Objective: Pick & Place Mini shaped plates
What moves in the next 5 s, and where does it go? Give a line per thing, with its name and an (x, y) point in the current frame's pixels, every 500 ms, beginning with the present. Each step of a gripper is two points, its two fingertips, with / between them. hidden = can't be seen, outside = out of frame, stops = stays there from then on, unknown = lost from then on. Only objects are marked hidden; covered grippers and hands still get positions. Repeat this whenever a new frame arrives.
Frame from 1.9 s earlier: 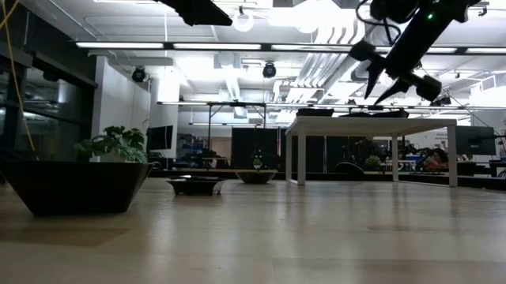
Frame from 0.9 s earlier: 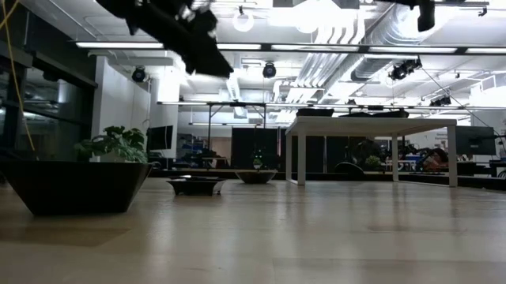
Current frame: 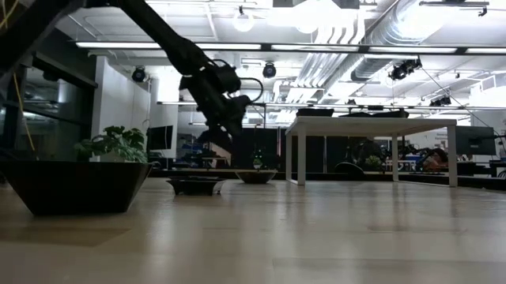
black oval mini plate: (256, 177) (256, 177) (256, 177) (256, 177) (255, 176) (255, 165) (257, 109) (268, 47) (284, 2) stops
robot's left gripper: (235, 153)/(244, 146) (233, 169)/(243, 163) (235, 174)/(245, 169) (237, 174)/(243, 172) (238, 174)/(240, 173) (239, 173)/(239, 173) (234, 132)/(234, 132) (252, 33)/(252, 33) outside outside outside

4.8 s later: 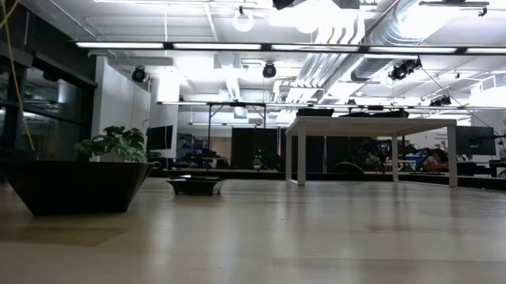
black oval mini plate: (286, 0) (286, 0) (286, 0) (285, 0) (286, 0) (291, 0) (323, 0) (371, 0) hidden hidden hidden

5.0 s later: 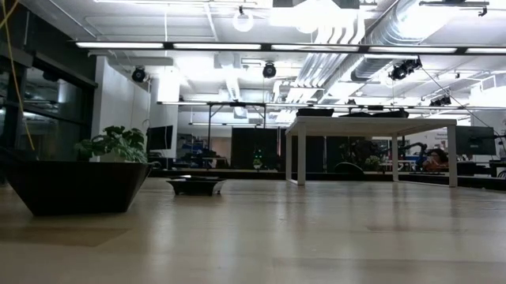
black oval mini plate: hidden hidden hidden hidden (373, 76) (384, 89) (387, 92) (388, 93) (389, 94) (388, 99) (388, 103)
robot's right gripper: outside outside outside (372, 38)/(372, 38) (391, 70)/(391, 70) (395, 82)/(395, 82) (398, 83)/(398, 83) (398, 83)/(398, 83) (400, 87)/(400, 87) (398, 90)/(398, 90) (398, 94)/(398, 94)

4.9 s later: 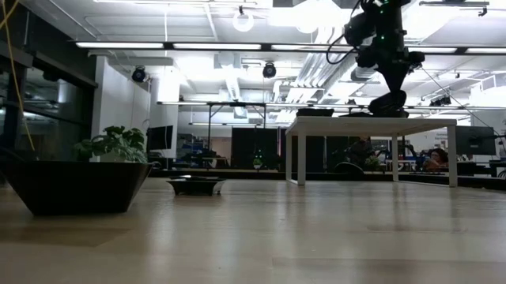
black oval mini plate: (388, 103) (389, 106) (390, 110) stops
robot's left gripper: outside outside outside outside (220, 1)/(212, 1) (218, 54)/(211, 52) (188, 119)/(190, 116) (177, 159)/(183, 156) (177, 170)/(184, 167) (182, 182)/(191, 179) (182, 182)/(191, 179)
robot's right gripper: (398, 94)/(398, 94) (398, 94)/(398, 94) (398, 94)/(398, 94) (397, 94)/(399, 94) (400, 83)/(403, 83) (393, 43)/(395, 44) (390, 21)/(392, 22) outside outside stops

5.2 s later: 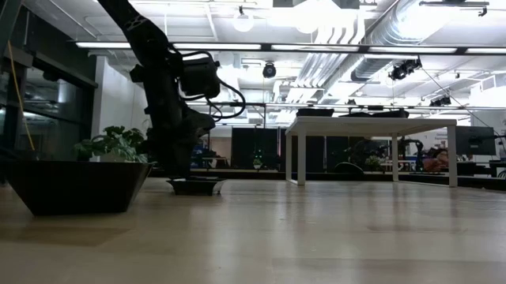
black square mini plate: (195, 181) (195, 181) (205, 148) (243, 84) (274, 32) (278, 26) (281, 20) (283, 16) stops
robot's left gripper: (182, 182)/(188, 180) (186, 179)/(186, 178) (203, 146)/(203, 146) (258, 73)/(258, 73) (266, 23)/(266, 23) (267, 7)/(267, 7) (273, 13)/(273, 13) (273, 13)/(273, 13) (275, 12)/(275, 12) stops
robot's right gripper: outside outside outside (347, 20)/(349, 21) (315, 20)/(318, 23) (303, 8)/(311, 17) (289, 11)/(299, 19) (292, 11)/(300, 18) (293, 13)/(297, 16) stops

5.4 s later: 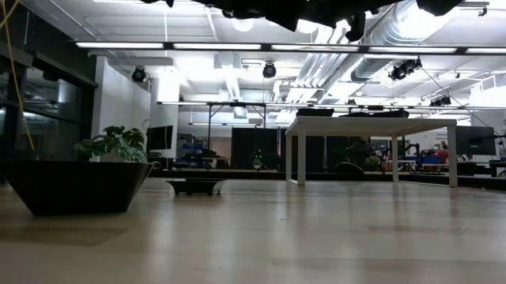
black square mini plate: (283, 13) (310, 28) (337, 42) (358, 58) (358, 80) (358, 93) (358, 103) (358, 106) (358, 107) (356, 109) (355, 110)
robot's left gripper: (277, 13)/(284, 11) outside outside outside outside outside outside stops
robot's right gripper: (295, 15)/(295, 15) (316, 23)/(316, 23) (362, 26)/(362, 26) (366, 64)/(366, 64) (367, 83)/(367, 83) (367, 99)/(367, 99) (368, 105)/(368, 105) (367, 108)/(367, 108) (368, 108)/(368, 108) (364, 112)/(364, 112) (363, 111)/(364, 112)

